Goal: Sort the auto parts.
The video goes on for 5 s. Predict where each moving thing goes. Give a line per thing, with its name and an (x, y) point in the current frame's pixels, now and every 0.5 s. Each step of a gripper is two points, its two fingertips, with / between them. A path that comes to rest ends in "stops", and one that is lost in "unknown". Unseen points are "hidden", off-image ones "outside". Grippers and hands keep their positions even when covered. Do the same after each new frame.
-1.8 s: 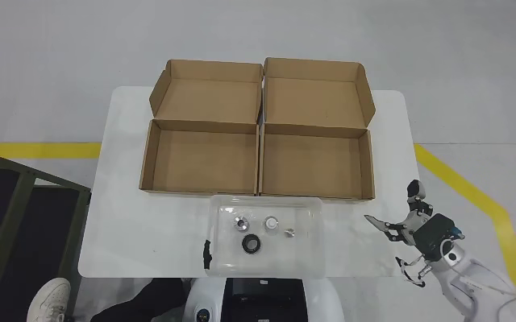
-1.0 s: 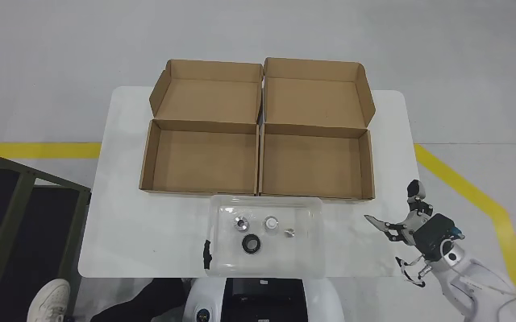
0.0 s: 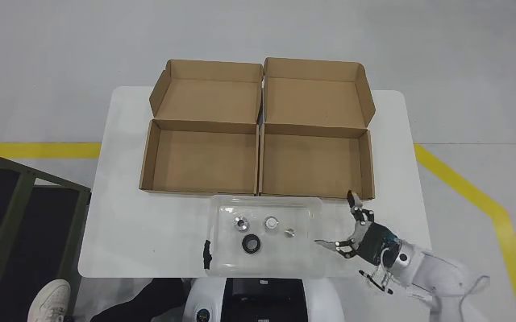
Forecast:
white bottle with teal label: (271, 223) (271, 223) (271, 223) (271, 223) (271, 223) (274, 220) (276, 204) (298, 157) (308, 150) (313, 154) (319, 159)
robot's right gripper: (315, 244)/(344, 192) (282, 257)/(302, 200) (265, 267)/(278, 209) (264, 258)/(275, 207) (264, 237)/(272, 207) (264, 227)/(269, 211) (264, 217)/(270, 199) (289, 158)/(299, 141) (339, 123)/(352, 103) (355, 131)/(370, 107) (317, 162)/(330, 140)

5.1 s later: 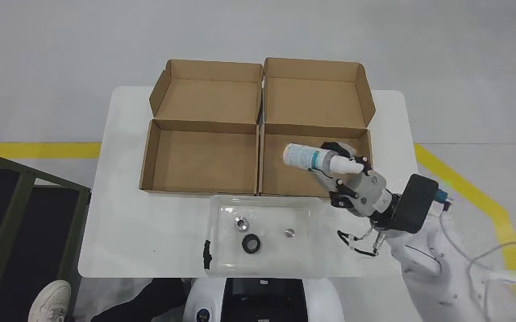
white bottle with teal label: (320, 159) (302, 169) (283, 178) (280, 169) stops
robot's right gripper: (312, 167)/(324, 146) (290, 187)/(300, 170) (275, 183)/(284, 168) (272, 172)/(280, 158) (272, 170)/(279, 157) (269, 178)/(292, 142) (275, 204)/(302, 150) (280, 262)/(292, 201) (291, 258)/(300, 203) (290, 266)/(295, 212) (288, 256)/(292, 215)

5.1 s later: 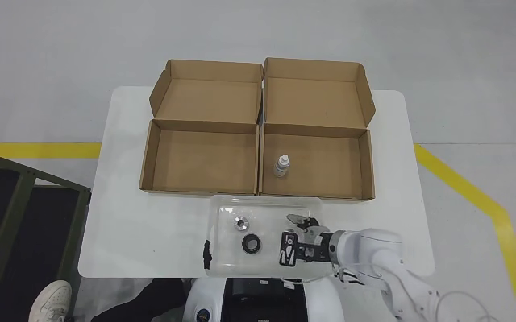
small yellowish bottle with silver cap: (289, 233) (286, 228) (283, 223) (279, 214) (277, 194) (294, 167) (326, 142) (317, 163) (307, 183) (308, 182) (311, 175)
robot's right gripper: (288, 255)/(292, 214) (287, 241)/(290, 220) (283, 231)/(285, 223) (274, 221)/(277, 213) (275, 199)/(280, 191) (296, 173)/(301, 163) (326, 151)/(333, 138) (310, 162)/(316, 151) (303, 191)/(307, 182) (311, 187)/(314, 181) (307, 178)/(311, 171)

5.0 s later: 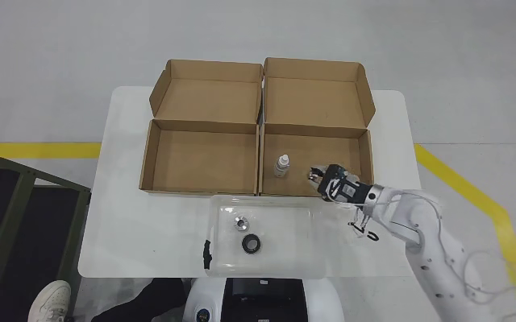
small yellowish bottle with silver cap: (311, 175) (306, 172) (302, 169) stops
robot's right gripper: (307, 178)/(311, 171) (300, 173)/(303, 167) (297, 175)/(303, 164) (292, 175)/(304, 152) (290, 199)/(314, 148) (273, 250)/(291, 189) (256, 264)/(269, 205) (250, 278)/(261, 219) (252, 269)/(266, 212) stops

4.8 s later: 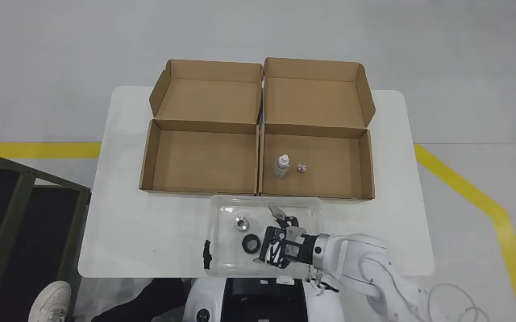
robot's right gripper: (255, 263)/(270, 207) (241, 284)/(251, 224) (234, 286)/(251, 223) (234, 286)/(251, 223) (234, 286)/(251, 223) (251, 254)/(276, 196) (287, 242)/(323, 187) (263, 264)/(283, 203) (254, 270)/(264, 210) (256, 265)/(264, 213) (255, 262)/(261, 221)

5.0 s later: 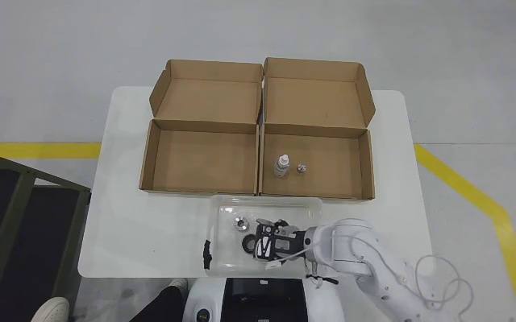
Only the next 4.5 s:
black cylindrical bearing: (251, 243) (251, 243) (250, 243) (246, 235) (244, 207) (244, 173) (245, 162) (238, 172) (231, 180) (220, 176)
robot's right gripper: (255, 262)/(261, 221) (248, 263)/(253, 226) (246, 255)/(249, 230) (242, 247)/(248, 221) (233, 221)/(243, 192) (233, 185)/(249, 154) (238, 169)/(257, 134) (238, 168)/(256, 133) (219, 201)/(231, 171) (208, 197)/(219, 171)

